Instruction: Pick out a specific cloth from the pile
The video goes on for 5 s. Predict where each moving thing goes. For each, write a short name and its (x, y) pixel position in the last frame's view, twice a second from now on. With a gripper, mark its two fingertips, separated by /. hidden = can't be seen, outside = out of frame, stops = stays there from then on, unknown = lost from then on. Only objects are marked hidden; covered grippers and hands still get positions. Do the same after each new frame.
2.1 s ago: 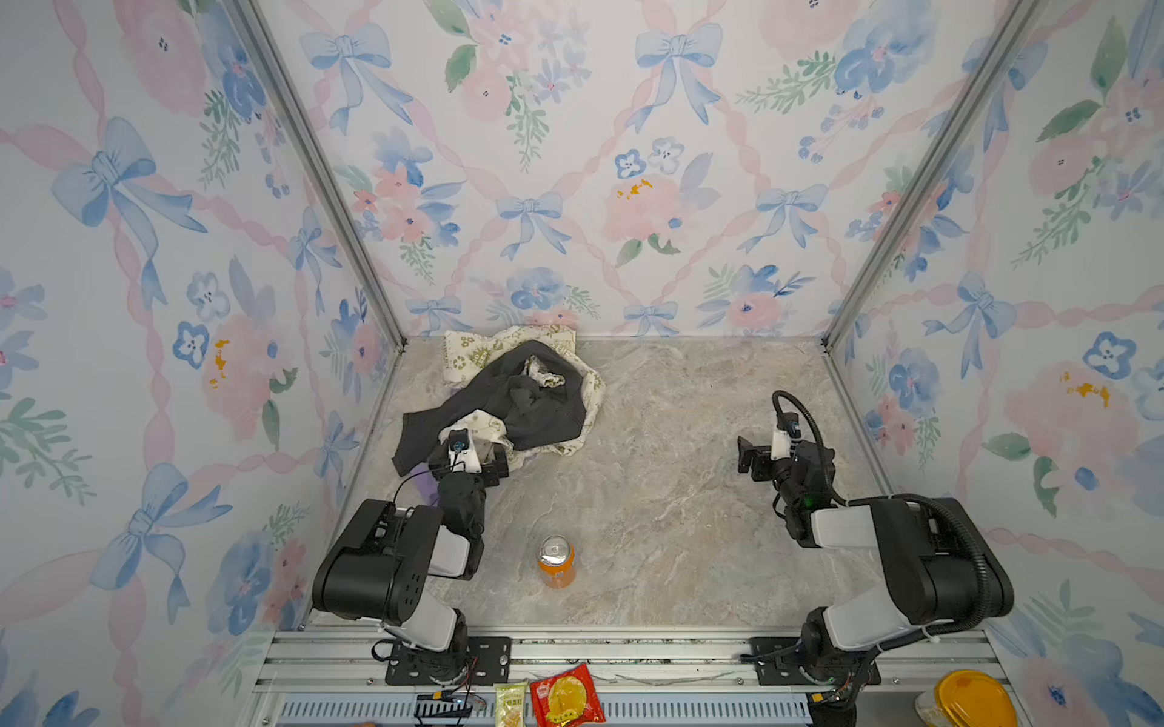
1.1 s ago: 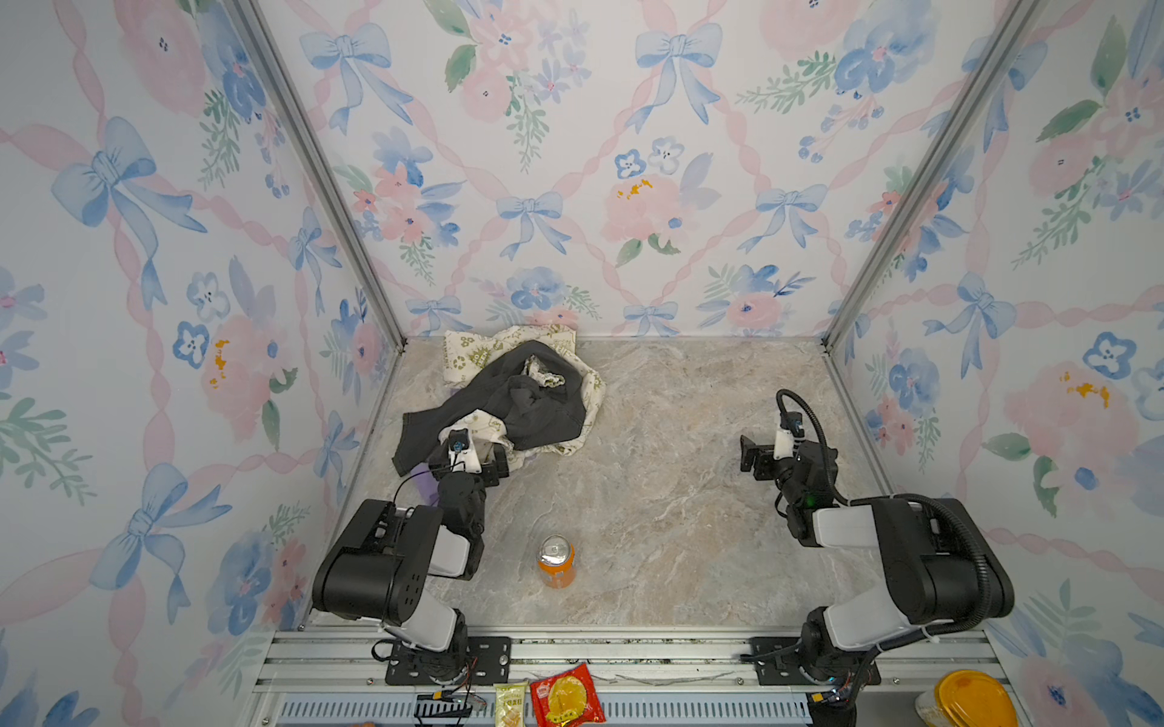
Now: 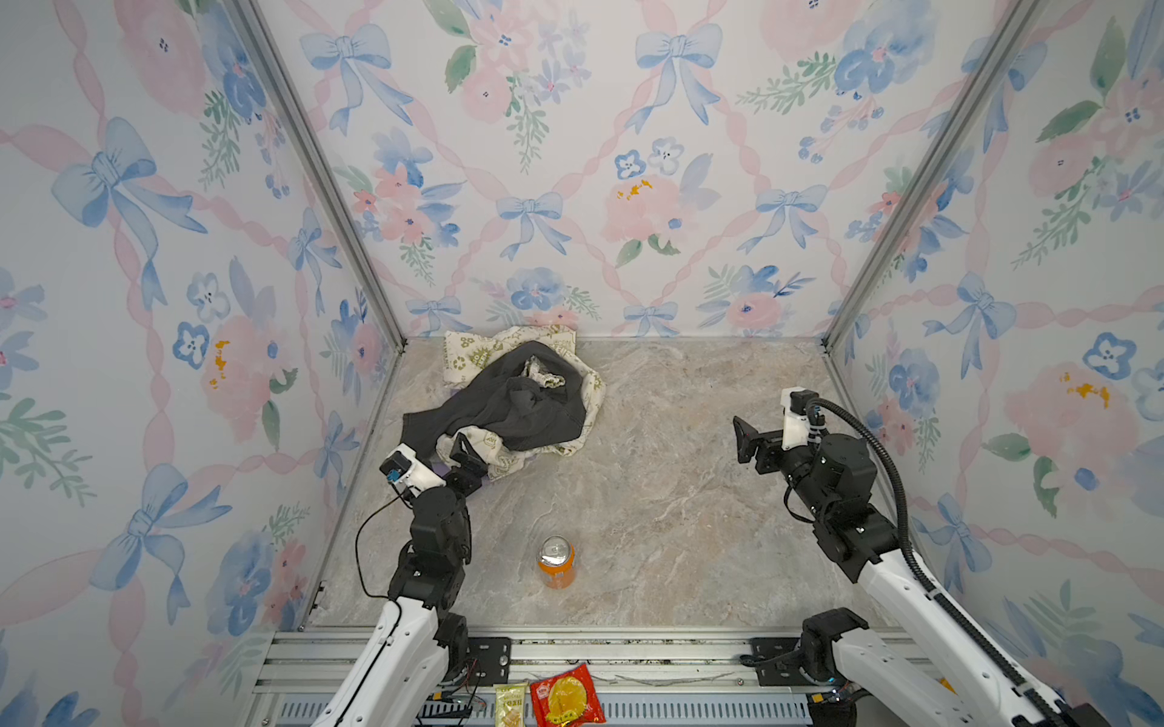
purple cloth: (455, 458) (455, 458) (455, 458) (455, 458) (457, 457) (464, 449) (467, 434) (461, 422) (441, 377) (509, 414) (516, 434)
dark grey cloth: (504, 403) (504, 403) (504, 403) (504, 403) (504, 403) (507, 398) (521, 386) (534, 385) (523, 401) (491, 411) (491, 407)
left gripper: (407, 451)/(460, 434) (418, 473)/(463, 455) (435, 477)/(474, 466) (450, 474)/(471, 467) (455, 465)/(467, 462) (451, 439)/(460, 437) (446, 397)/(455, 396) (432, 342)/(441, 340) (421, 286)/(429, 282) (546, 318)/(555, 318) (514, 376)/(556, 371)
right gripper: (733, 416)/(793, 414) (693, 444)/(748, 433) (696, 446)/(749, 435) stops

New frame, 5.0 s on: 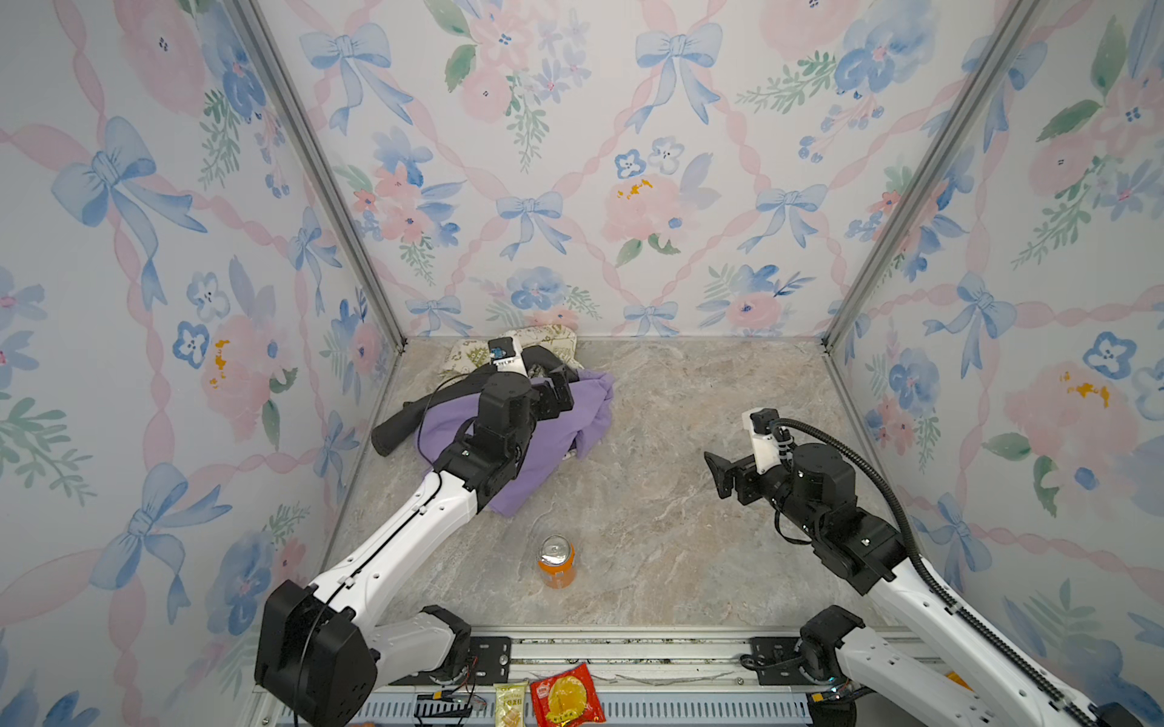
purple cloth: (516, 434) (515, 434) (515, 434) (524, 416) (534, 397) (526, 427) (533, 447) (529, 448) (527, 449) (531, 449) (538, 436)
left gripper: (518, 373)/(560, 369) (460, 416)/(504, 403) (477, 433)/(507, 425) (505, 386)/(515, 384) (565, 321)/(574, 320) (649, 323)/(667, 324) (604, 363)/(648, 363) (481, 390)/(535, 382) (450, 411)/(508, 403) (444, 424)/(509, 419) (435, 429)/(506, 424)
right gripper: (702, 451)/(755, 440) (698, 454)/(751, 442) (698, 454)/(751, 442) (696, 454)/(749, 441) (694, 448)/(747, 436) (704, 435)/(759, 428) (701, 431)/(752, 424) (599, 445)/(631, 429) (559, 455)/(580, 442) (558, 435)/(569, 427) (564, 382)/(571, 377)

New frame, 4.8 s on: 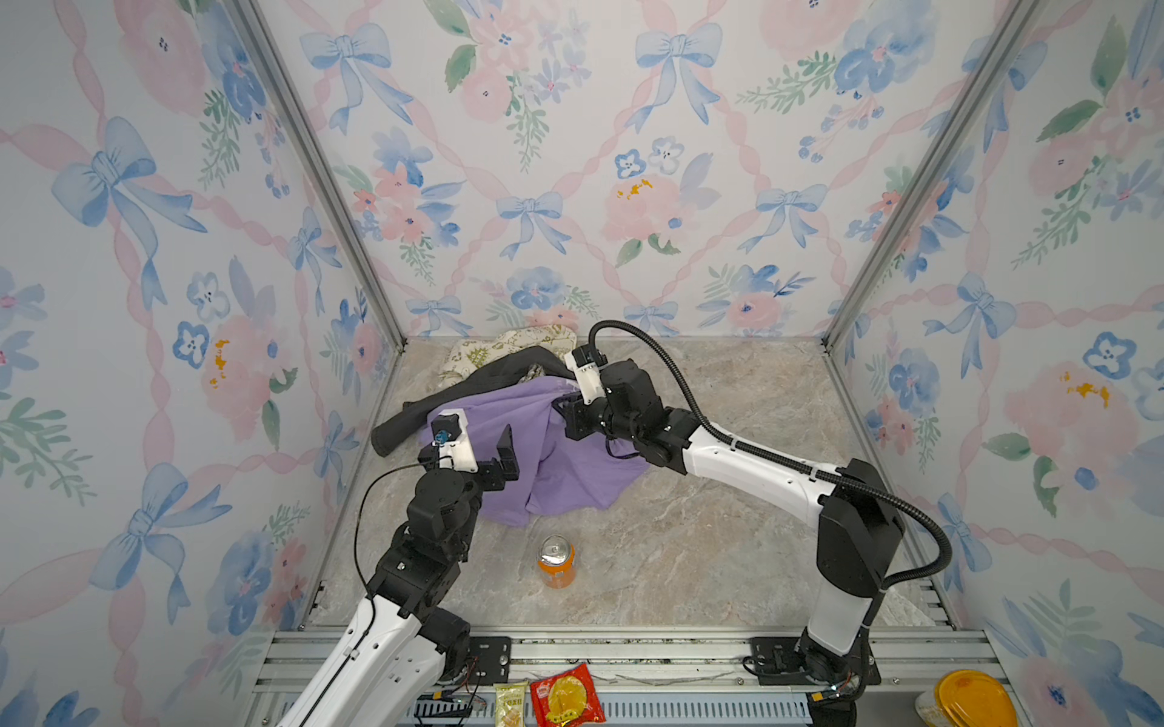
purple cloth: (538, 449) (538, 411) (650, 368) (778, 328) (738, 334) (734, 358) (737, 381) (741, 396) (746, 411) stops
left gripper: (438, 429)/(507, 423) (429, 429)/(502, 425) (429, 429)/(501, 425) (429, 429)/(500, 425) (429, 429)/(500, 425) (429, 429)/(500, 425) (429, 429)/(499, 425) (427, 430)/(497, 424) (424, 432)/(493, 424) (416, 450)/(480, 440) (419, 462)/(479, 455)
right gripper: (553, 403)/(560, 398) (586, 340)/(593, 336) (711, 262)/(719, 257) (798, 213)/(806, 208) (771, 226)/(778, 220) (777, 295)/(785, 289) (782, 359)/(798, 354) (778, 408)/(806, 403) (770, 448)/(810, 445) (746, 425)/(798, 424) (756, 438)/(810, 440)

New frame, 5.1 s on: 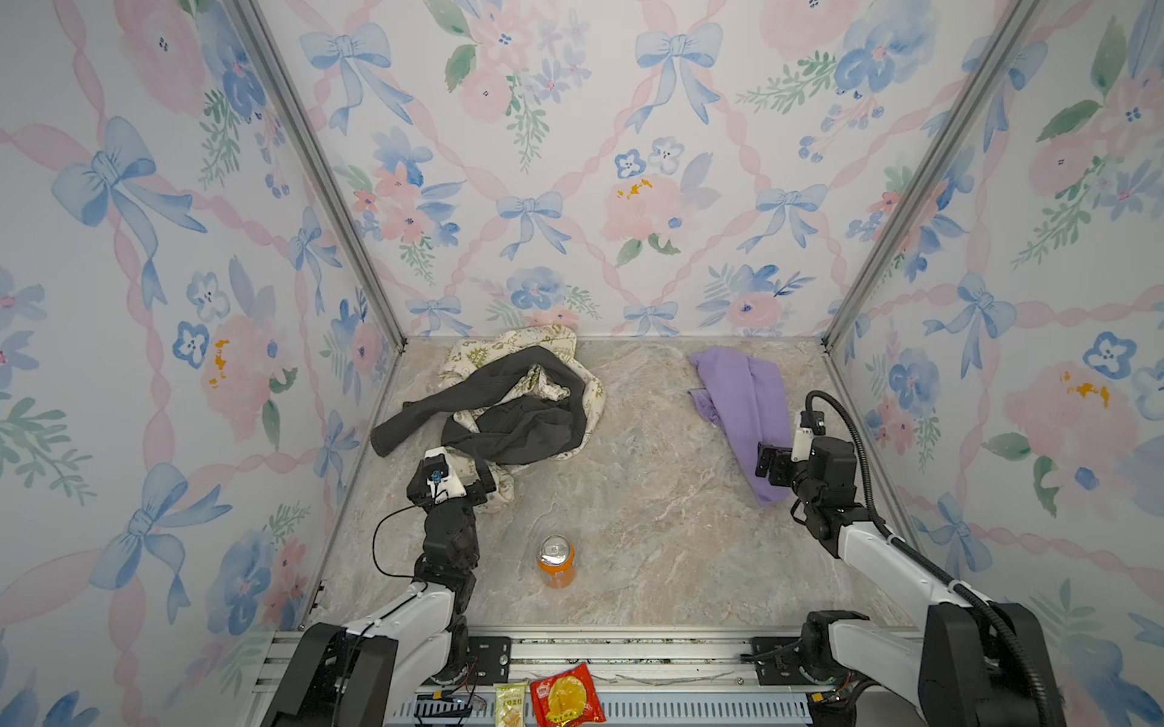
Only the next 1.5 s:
left gripper: (420, 463)/(480, 456) (435, 454)/(491, 451) (444, 443)/(498, 443) (446, 442)/(500, 442)

